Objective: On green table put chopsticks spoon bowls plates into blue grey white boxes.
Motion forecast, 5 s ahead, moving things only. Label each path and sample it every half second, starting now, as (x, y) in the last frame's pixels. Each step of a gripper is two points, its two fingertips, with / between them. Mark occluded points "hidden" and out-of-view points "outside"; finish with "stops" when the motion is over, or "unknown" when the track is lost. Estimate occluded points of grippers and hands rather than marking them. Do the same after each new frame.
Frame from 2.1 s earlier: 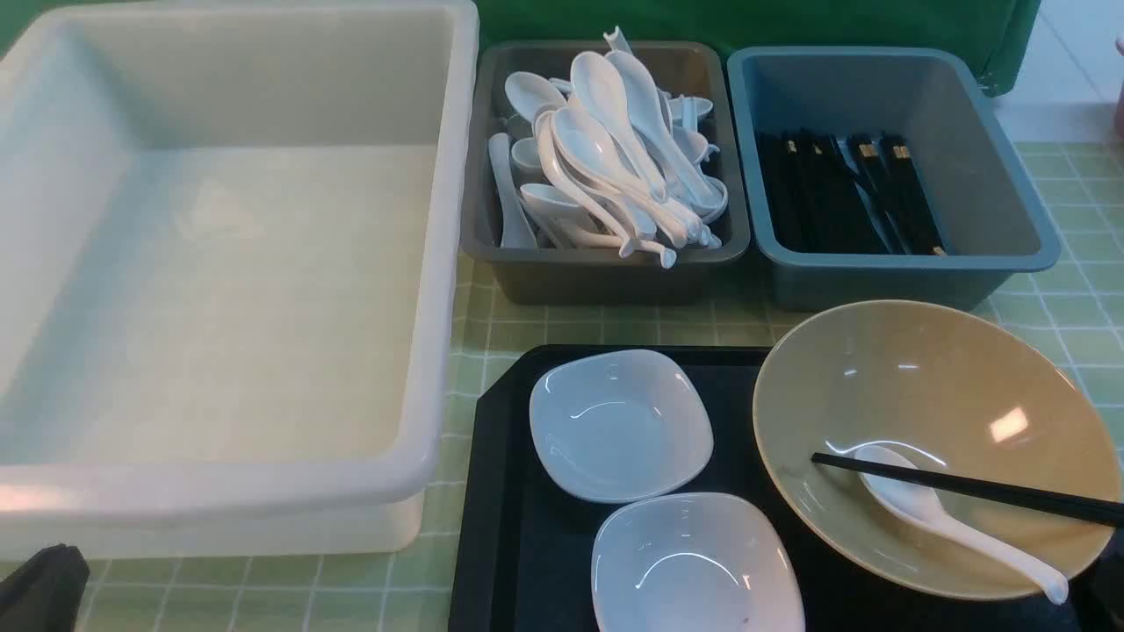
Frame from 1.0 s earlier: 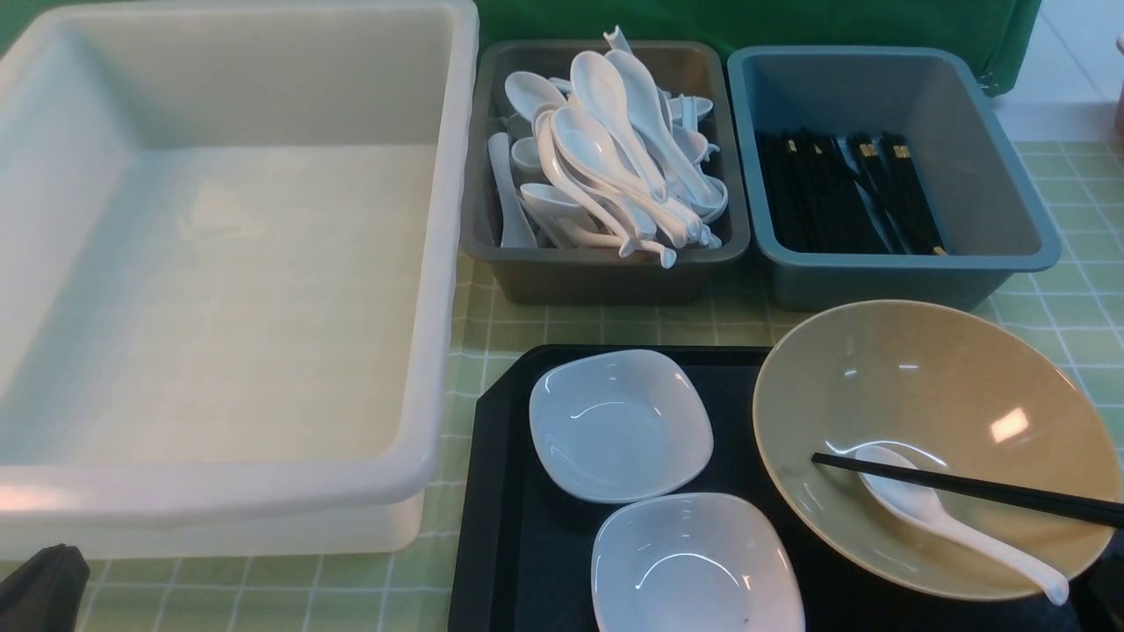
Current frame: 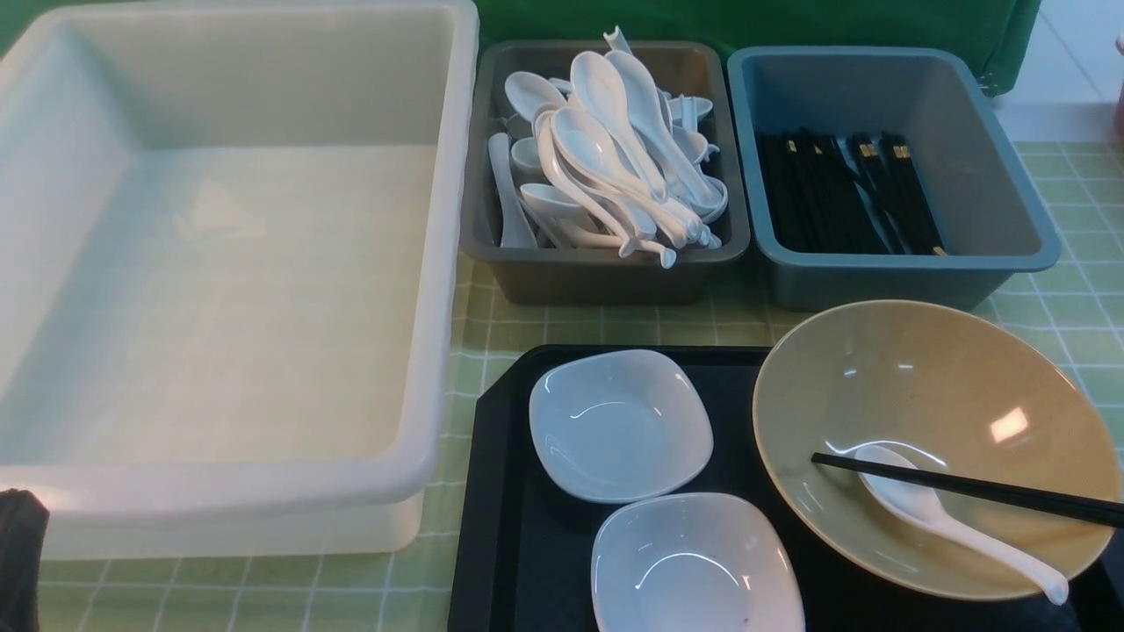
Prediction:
black chopsticks: (983, 490) (983, 490) (983, 490) (983, 490) (983, 490) (980, 367) (959, 245) (880, 159) (843, 197) stops
white soup spoon: (945, 514) (945, 514) (945, 514) (945, 514) (945, 514) (944, 516) (943, 518) (942, 518) (940, 516) (929, 497) (876, 404)
robot's left gripper: (28, 500)/(28, 500) outside outside (147, 328)/(147, 328) (366, 429)/(366, 429) (364, 443)/(365, 443) (370, 419)/(370, 419) (403, 378)/(403, 378) (405, 377)/(406, 377) (376, 435)/(376, 435) (339, 478)/(339, 478)
robot's right gripper: outside outside outside (1088, 234)/(1122, 209) (970, 456)/(1006, 405) (955, 456)/(965, 441) (929, 153)/(942, 147) (881, 96)/(893, 99) (905, 43)/(952, 56) (858, 275)/(907, 265) (911, 520)/(960, 495)

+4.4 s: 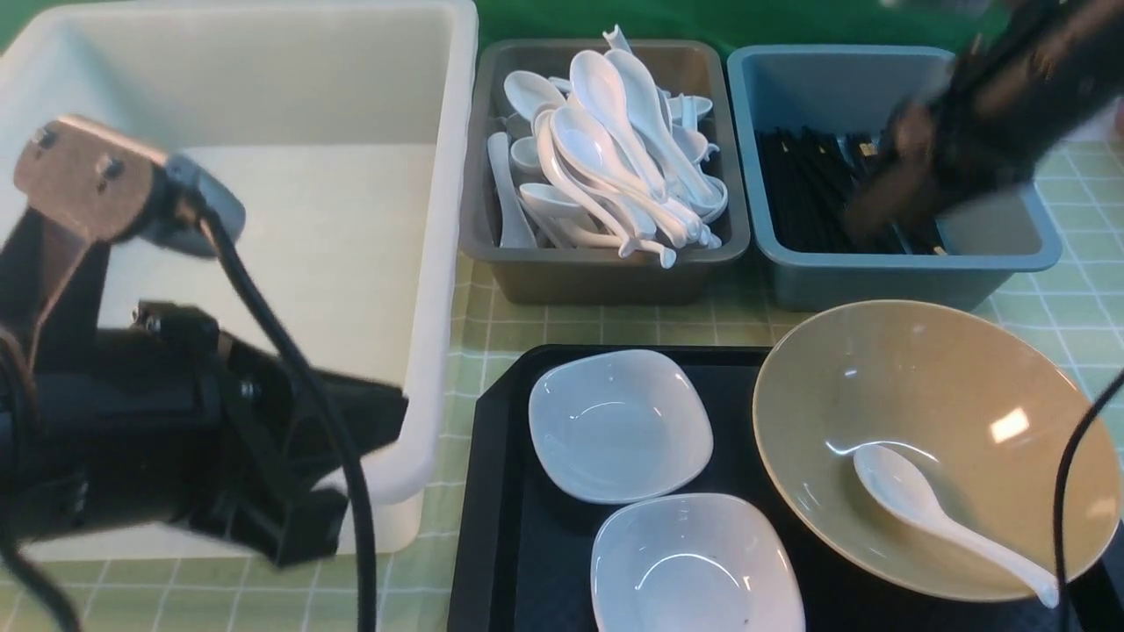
white soup spoon: (940, 516) (886, 422) (833, 328) (780, 252) (727, 201) (674, 151) (664, 140) (664, 140) (664, 140) (664, 140) hidden
large tan bowl: (936, 449) (936, 449) (936, 449) (936, 449) (936, 449) (936, 449) (936, 449) (936, 449) (936, 449) (937, 459) (920, 409)
robot's left gripper: (388, 409)/(388, 409) (339, 473)/(339, 473) (338, 478)/(338, 478) (344, 292)/(344, 292) (359, 293)/(360, 293) (359, 294)/(359, 295) (361, 383)/(361, 384) (439, 368)/(439, 368) (685, 344)/(750, 370) (761, 401)/(814, 423) (806, 375)/(808, 376)
robot's right gripper: (855, 199)/(903, 196) (909, 498)/(960, 473) (908, 461)/(925, 452) (691, 128)/(708, 125) (632, 77)/(649, 78) (650, 23)/(688, 20) outside (1053, 291)/(1056, 289) (1082, 437)/(1085, 434) (1106, 453)/(1110, 449) (1107, 454)/(1114, 448)

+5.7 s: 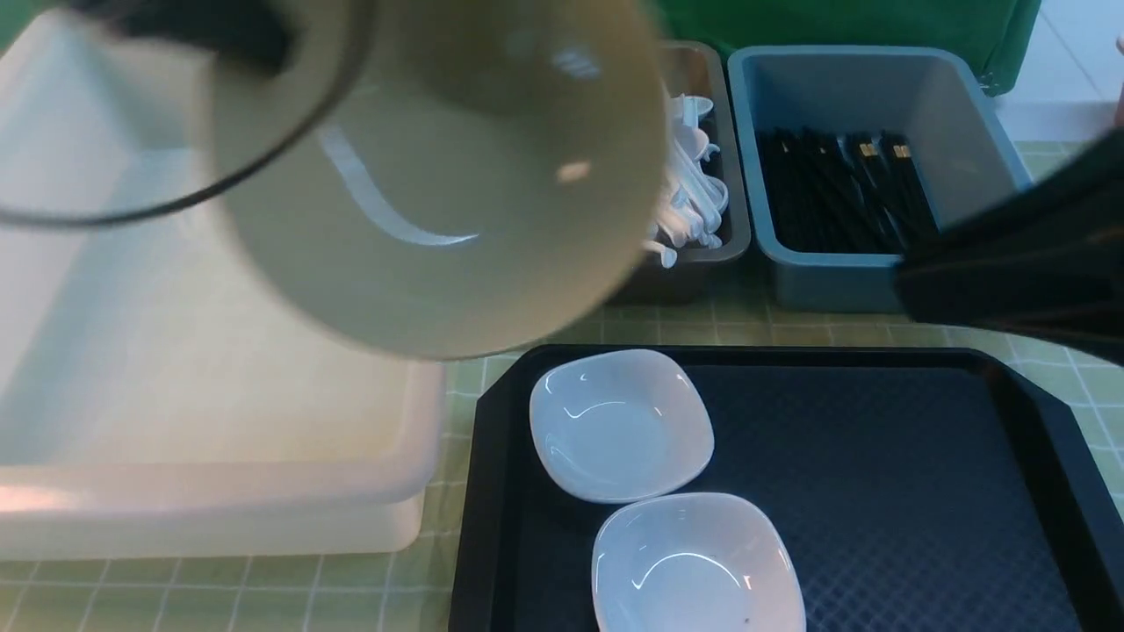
large tan bowl: (436, 144) (346, 235) (256, 327) (255, 335) (254, 344) stops
small white dish: (697, 578) (697, 578) (697, 578) (697, 578) (697, 578) (697, 578) (697, 578) (717, 583) (742, 591) (673, 482) (355, 300)
robot's left gripper: (284, 54)/(286, 54) outside (127, 327)/(130, 326) (158, 358)/(170, 352) (94, 335)/(180, 293) (67, 270)/(179, 234) (530, 516)/(632, 543) (586, 606)/(681, 612) (630, 616)/(677, 618) (704, 569)/(706, 569) (262, 293)/(264, 292)
robot's right gripper: (916, 221)/(921, 211) (570, 380)/(574, 366) (549, 338)/(555, 322) (543, 323)/(551, 306) (554, 341)/(566, 319) (777, 291)/(795, 265) (915, 414)/(937, 391) (948, 392)/(973, 366) (949, 392)/(976, 361) (941, 372)/(970, 340) (726, 314)/(734, 298)

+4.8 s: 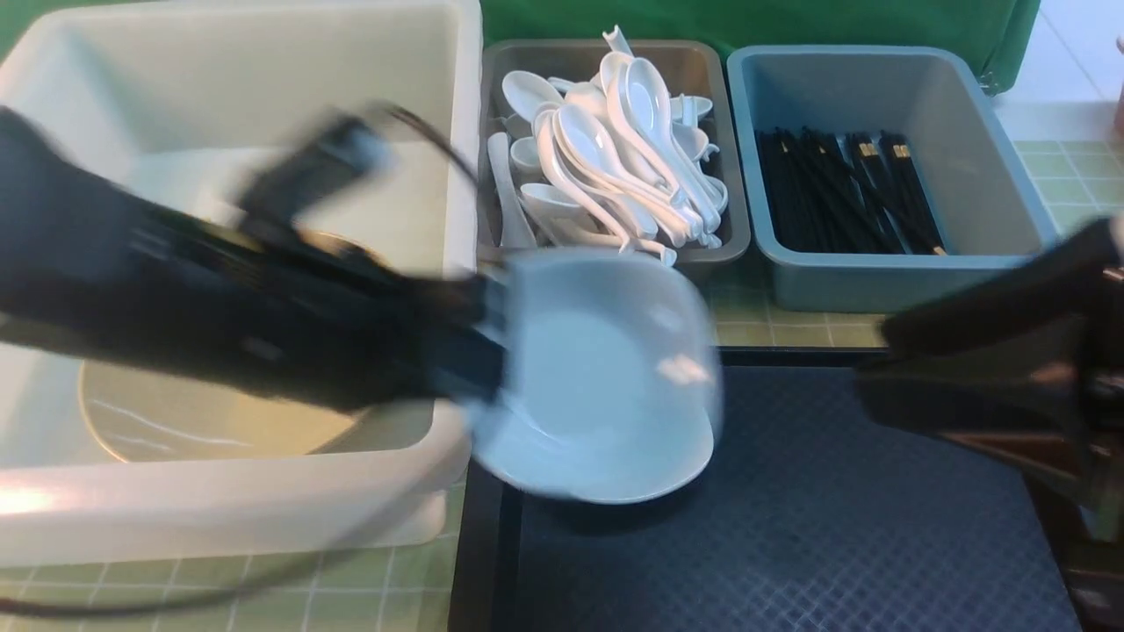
large tan bowl: (249, 351) (249, 351) (249, 351) (247, 352) (237, 354) (227, 356) stops
small white dish: (594, 370) (93, 252) (3, 355) (15, 406) (19, 420) (23, 433) stops
small white dish: (620, 425) (620, 425) (620, 425) (620, 425) (620, 425) (620, 425) (620, 425) (620, 425) (657, 454) (720, 502) (771, 541)
robot's left gripper: (506, 388)/(508, 387) outside outside outside outside outside (398, 362)/(481, 375) (456, 408)/(524, 444) (452, 410)/(504, 440) (447, 426)/(494, 455) (458, 416)/(502, 451)
robot's right gripper: (860, 321)/(884, 281) (596, 347)/(598, 343) (570, 317)/(572, 313) (575, 333)/(577, 328) (579, 345)/(582, 339) (648, 279)/(652, 272) (837, 352)/(846, 345) (728, 365)/(749, 368) (697, 408)/(720, 414) (770, 380)/(775, 381) (865, 510)/(872, 510)

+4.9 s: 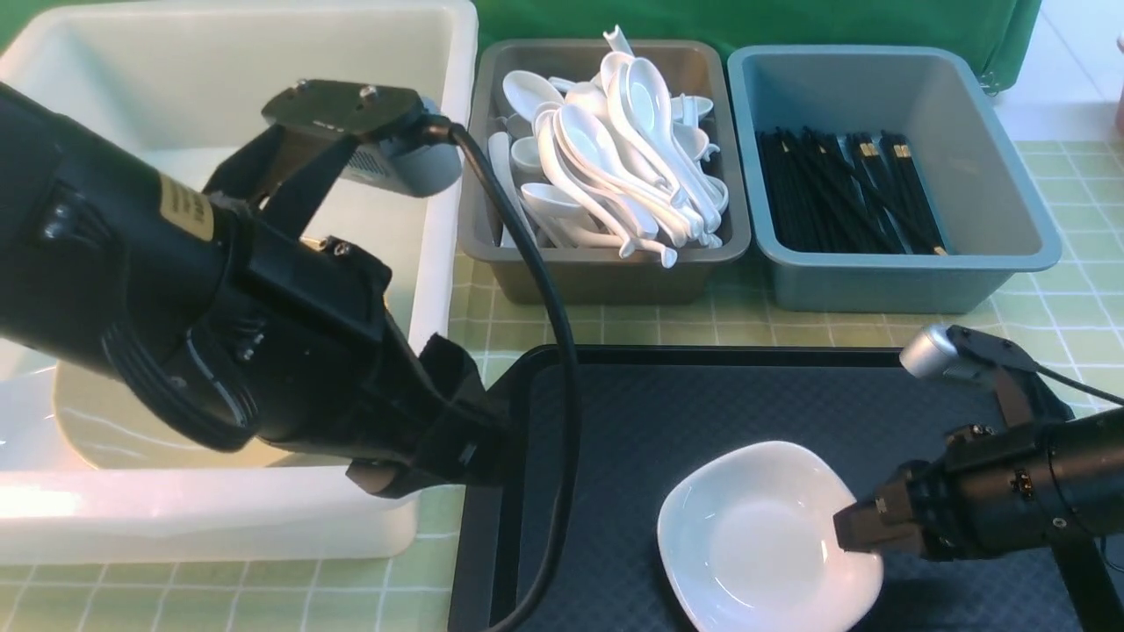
small white dish: (769, 541) (778, 544) (780, 544) (782, 544) (801, 534) (502, 232) (0, 260) (10, 318) (20, 375) (28, 421) (28, 421)
robot's left gripper: (454, 424)/(499, 457) (476, 363)/(525, 390) (614, 571)/(698, 600) (694, 573)/(764, 562) (736, 539)/(738, 538) (400, 233)/(402, 232) outside outside outside outside (228, 298)/(265, 306)
robot's right gripper: (865, 511)/(871, 511) (867, 477)/(908, 475) (926, 363)/(982, 320) (971, 439)/(1018, 355) (962, 451)/(1006, 364) (902, 352)/(901, 263) (511, 351)/(512, 345) (489, 339)/(491, 333) (512, 337)/(514, 332) (659, 207)/(663, 202) (1097, 188)/(1105, 184)

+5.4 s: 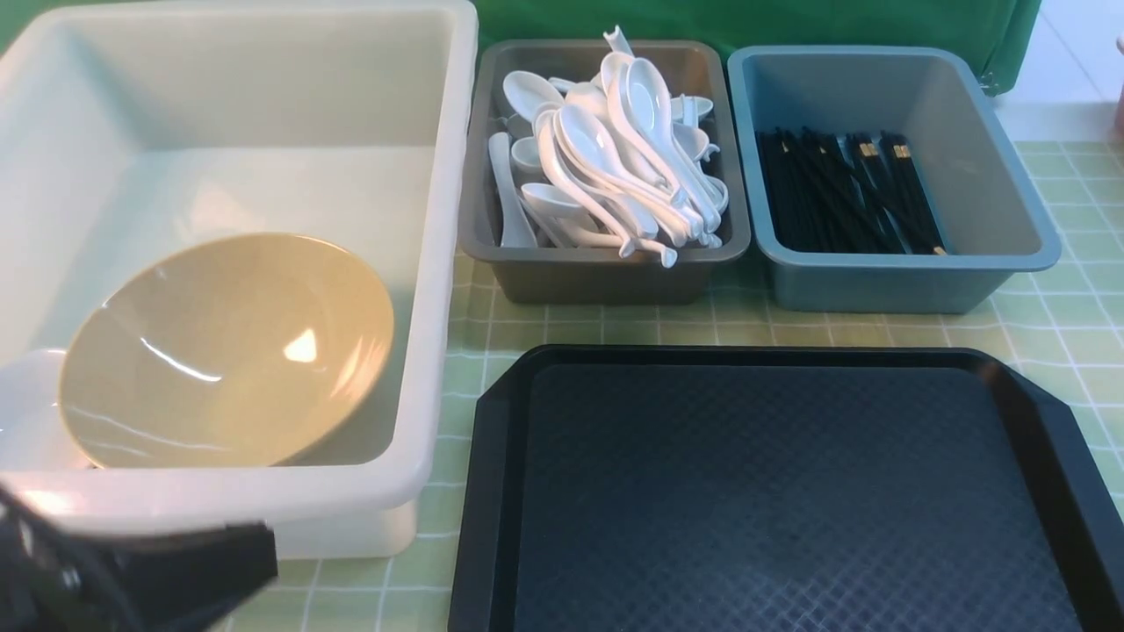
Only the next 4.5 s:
robot's left gripper: (255, 542)/(255, 542) (258, 582)/(258, 582) (265, 606)/(265, 606) outside (55, 528)/(55, 528) (109, 561)/(109, 561) stops

